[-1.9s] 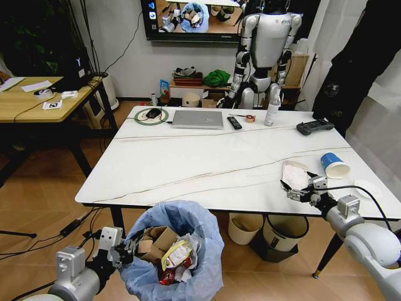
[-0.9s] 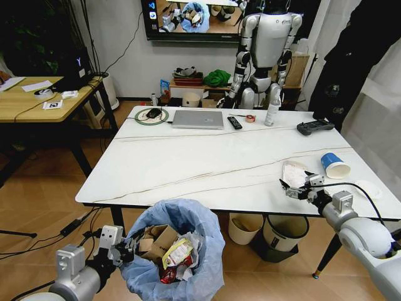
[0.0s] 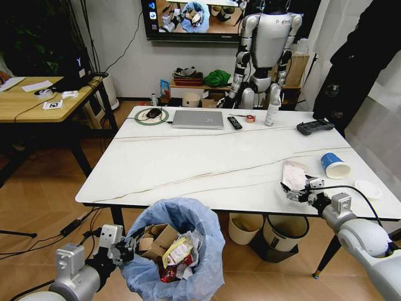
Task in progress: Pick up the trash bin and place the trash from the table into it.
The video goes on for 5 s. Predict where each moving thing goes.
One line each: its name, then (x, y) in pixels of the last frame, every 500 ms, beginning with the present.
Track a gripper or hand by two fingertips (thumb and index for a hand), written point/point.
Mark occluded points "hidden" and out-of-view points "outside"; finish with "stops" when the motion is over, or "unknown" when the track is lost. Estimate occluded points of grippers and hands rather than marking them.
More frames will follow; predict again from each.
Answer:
flat pale pink plastic package: (295, 176) (295, 176) (295, 176) (294, 176) (291, 176) (288, 175) (287, 165) (282, 151) (253, 137) (208, 140) (181, 162)
robot's right gripper: (305, 177)/(284, 184) (302, 176)/(282, 183) (303, 177)/(283, 184) (296, 181)/(286, 185) (289, 185)/(289, 185) (288, 185)/(288, 185) (290, 175)/(289, 175) (287, 157)/(287, 157) (263, 140)/(263, 140) (226, 152)/(226, 152) (205, 171)/(205, 171)

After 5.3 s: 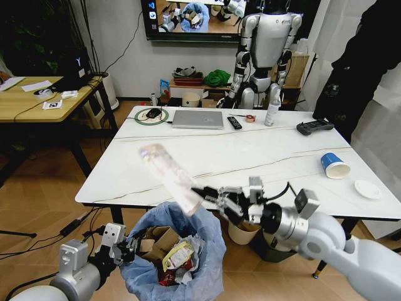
flat pale pink plastic package: (172, 179) (160, 209) (158, 227) (161, 233) (164, 236) (164, 236) (165, 238) stops
robot's right gripper: (196, 191)/(196, 191) (185, 219)/(185, 219) (182, 237)/(182, 237) (185, 241)/(185, 241) (187, 245)/(187, 245) (188, 245)/(188, 245) (191, 236)/(187, 251) (195, 230)/(187, 260) (198, 199)/(188, 225) (241, 150)/(224, 163) (296, 153)/(274, 158)

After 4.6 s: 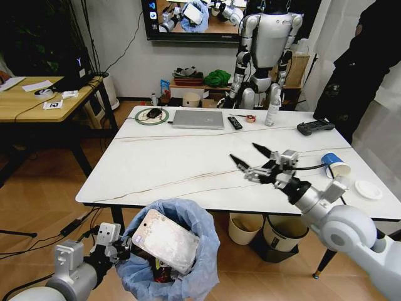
blue and white paper cup: (335, 166) (335, 166) (335, 166) (335, 166) (333, 166) (332, 166) (329, 166) (325, 166) (319, 166) (313, 166) (305, 166)
robot's right gripper: (254, 145)/(236, 156) (302, 160)/(280, 165) (308, 195)/(286, 198) (307, 200)/(286, 203) (301, 201)/(280, 204) (299, 201)/(279, 204) (298, 201)/(278, 204) stops

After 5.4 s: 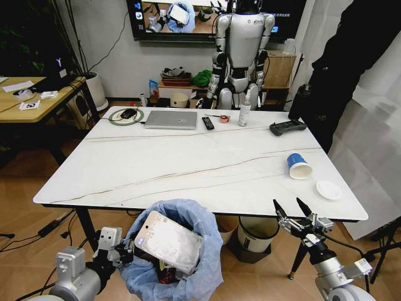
blue and white paper cup: (299, 166) (290, 166) (281, 166) (273, 166) (265, 166) stops
human hand: outside outside (353, 77)/(358, 80) outside outside outside outside outside (330, 85)/(332, 90) (332, 93)/(334, 98) (337, 103)/(340, 108)
robot's right gripper: (296, 200)/(277, 203) (296, 199)/(277, 202) (296, 199)/(277, 202) (295, 199)/(276, 202) (295, 197)/(275, 201) (296, 191)/(275, 194) (296, 180)/(276, 183) (298, 169)/(278, 172) (298, 167)/(278, 171) (291, 169)/(272, 172) (286, 171)/(268, 174)

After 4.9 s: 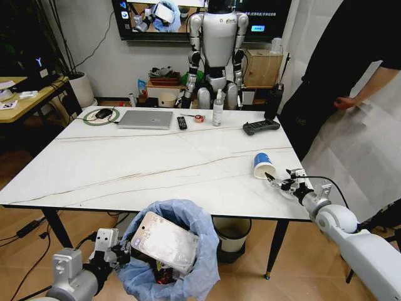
blue and white paper cup: (264, 166) (264, 166) (263, 165) (263, 163) (265, 163) (267, 163) (271, 156) (248, 152) (223, 171) (204, 202) (191, 216)
human hand: (335, 103)/(338, 108) (341, 105)/(345, 109) (329, 106)/(333, 111) (319, 100)/(323, 106) (311, 100)/(313, 105) (305, 99)/(306, 105) (298, 74)/(298, 80) (296, 71)/(296, 77) (295, 74)/(296, 80) stops
robot's right gripper: (286, 171)/(268, 174) (287, 168)/(269, 171) (285, 161)/(267, 164) (280, 157)/(267, 160) (274, 160)/(270, 161) (273, 161)/(273, 161) (278, 156)/(278, 156) (258, 144)/(258, 144) (228, 156)/(227, 156) (210, 192)/(210, 192) (196, 199)/(196, 199)

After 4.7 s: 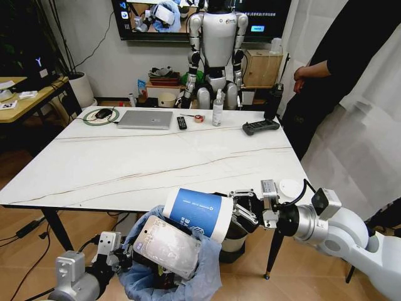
blue and white paper cup: (199, 213) (186, 218) (174, 222) (162, 227) (162, 231) (164, 233) (168, 233) (167, 250) (182, 265) stops
robot's right gripper: (204, 199)/(204, 199) (190, 196)/(190, 196) (178, 200)/(178, 200) (168, 214)/(168, 214) (165, 221)/(165, 222) (169, 220)/(169, 220) (170, 211)/(169, 225) (175, 204)/(173, 234) (180, 202)/(175, 231) (188, 203)/(183, 231) (193, 197)/(187, 224)

